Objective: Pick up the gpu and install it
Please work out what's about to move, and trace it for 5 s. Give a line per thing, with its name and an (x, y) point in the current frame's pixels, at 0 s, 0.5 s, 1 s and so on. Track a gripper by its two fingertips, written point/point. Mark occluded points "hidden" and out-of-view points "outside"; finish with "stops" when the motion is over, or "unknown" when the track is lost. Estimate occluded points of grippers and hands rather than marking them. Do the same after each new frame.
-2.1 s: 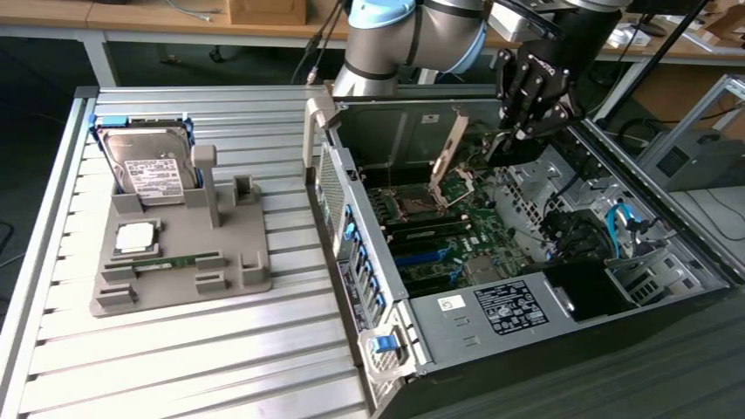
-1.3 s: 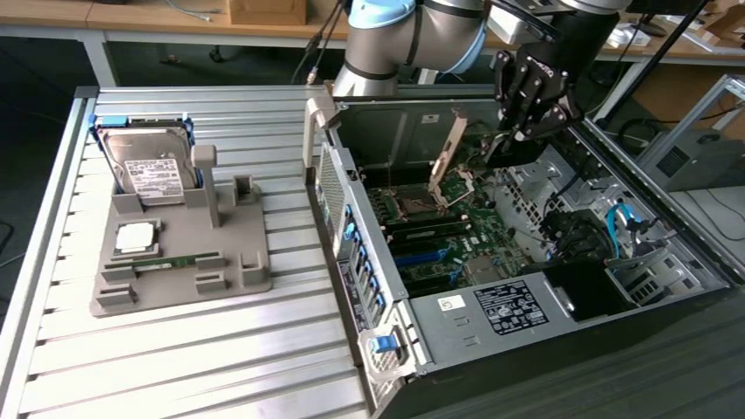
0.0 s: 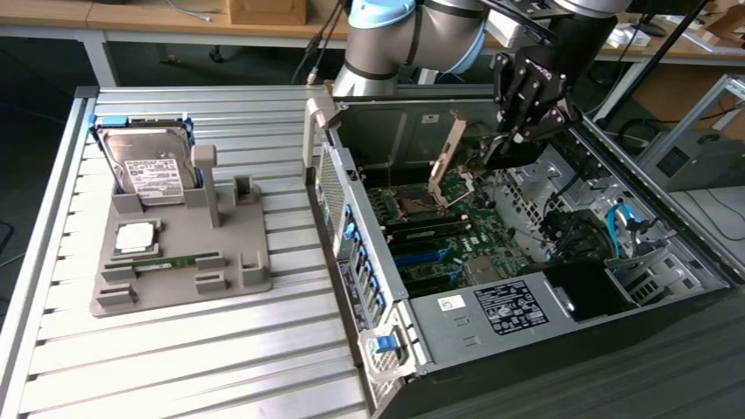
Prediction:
graphics card with metal bracket: (487, 152) (485, 155) (484, 156) (484, 157) (483, 157) (481, 158) (479, 159) stops
gripper: (499, 140)/(506, 149) (498, 141)/(505, 150) (496, 144)/(503, 153) (496, 145)/(503, 153) (495, 145)/(502, 154) (493, 147)/(500, 156) (489, 148)/(495, 157) stops

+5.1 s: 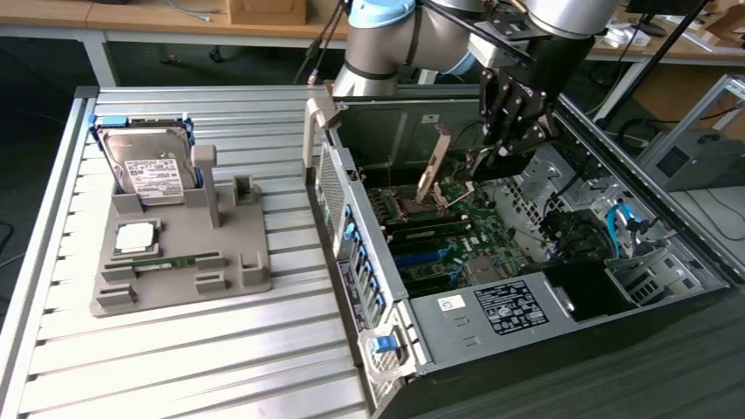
graphics card with metal bracket: (475, 164) (474, 165) (473, 166) (472, 167) (470, 169) (467, 170) (465, 172) (462, 174) stops
gripper: (485, 152)/(492, 161) (485, 153)/(491, 162) (484, 154)/(491, 163) (483, 155)/(489, 164) (480, 157)/(487, 166) (476, 159)/(482, 168) (473, 161)/(480, 170) (470, 162)/(477, 171) stops

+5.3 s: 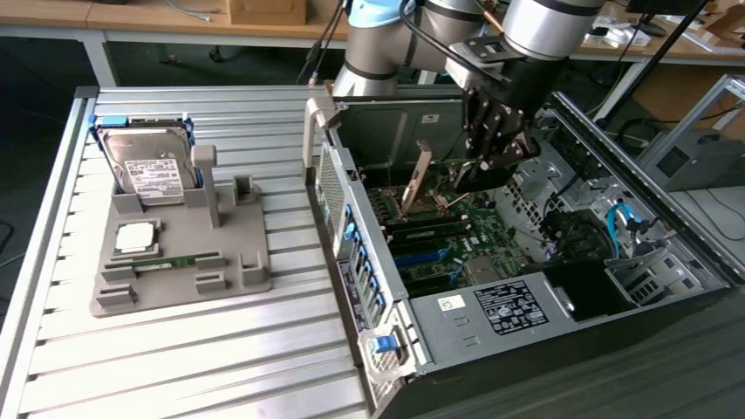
graphics card with metal bracket: (460, 177) (458, 178) (457, 179) (455, 180) (454, 183) (453, 186) (452, 189) (450, 193) (447, 196) (445, 199) (442, 203)
gripper: (468, 165)/(475, 174) (468, 166)/(474, 175) (466, 166)/(473, 175) (465, 167)/(471, 176) (462, 169)/(468, 178) (461, 172)/(467, 181) (461, 176)/(467, 185) (460, 180)/(466, 190) (457, 184)/(463, 193) (454, 189)/(460, 198) (451, 193)/(457, 202)

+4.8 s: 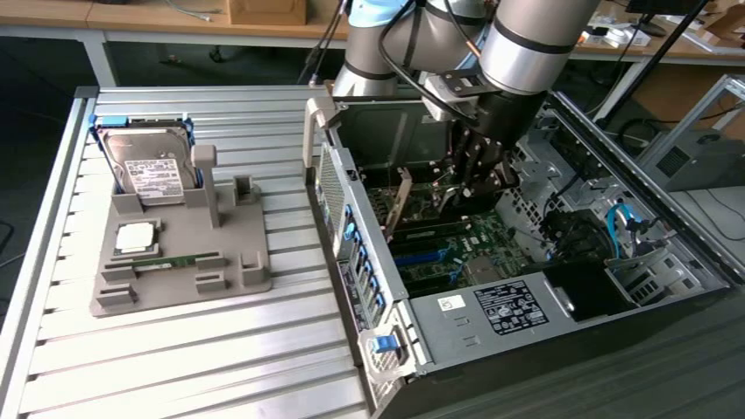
graphics card with metal bracket: (443, 201) (441, 205) (439, 207) (437, 209) (436, 211) (434, 214) (432, 216) (430, 218) (428, 221) stops
gripper: (452, 191)/(458, 201) (449, 195)/(455, 205) (447, 198)/(453, 207) (445, 200)/(451, 209) (444, 201)/(449, 211) (442, 203)/(448, 213) (440, 205)/(445, 215) (437, 207)/(443, 216) (435, 208)/(440, 217) (434, 210)/(439, 219) (436, 215)/(442, 225)

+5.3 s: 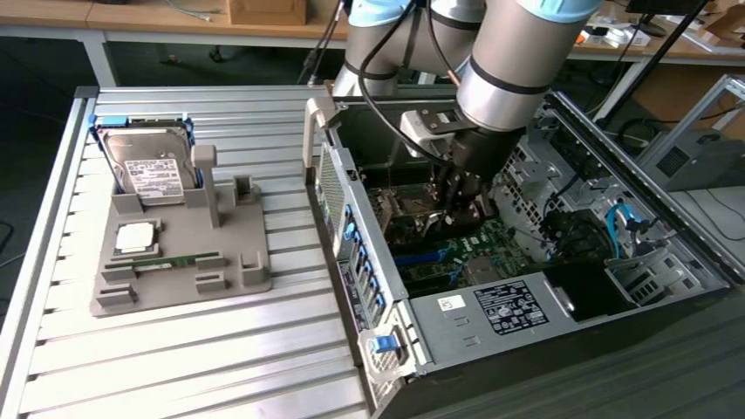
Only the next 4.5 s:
graphics card with metal bracket: (428, 227) (427, 229) (425, 231) (423, 232) (421, 233) (419, 235) stops
gripper: (436, 216)/(442, 226) (435, 217)/(440, 227) (433, 219)/(438, 229) (431, 222)/(436, 232) (428, 224)/(433, 234) (427, 225)/(432, 235) stops

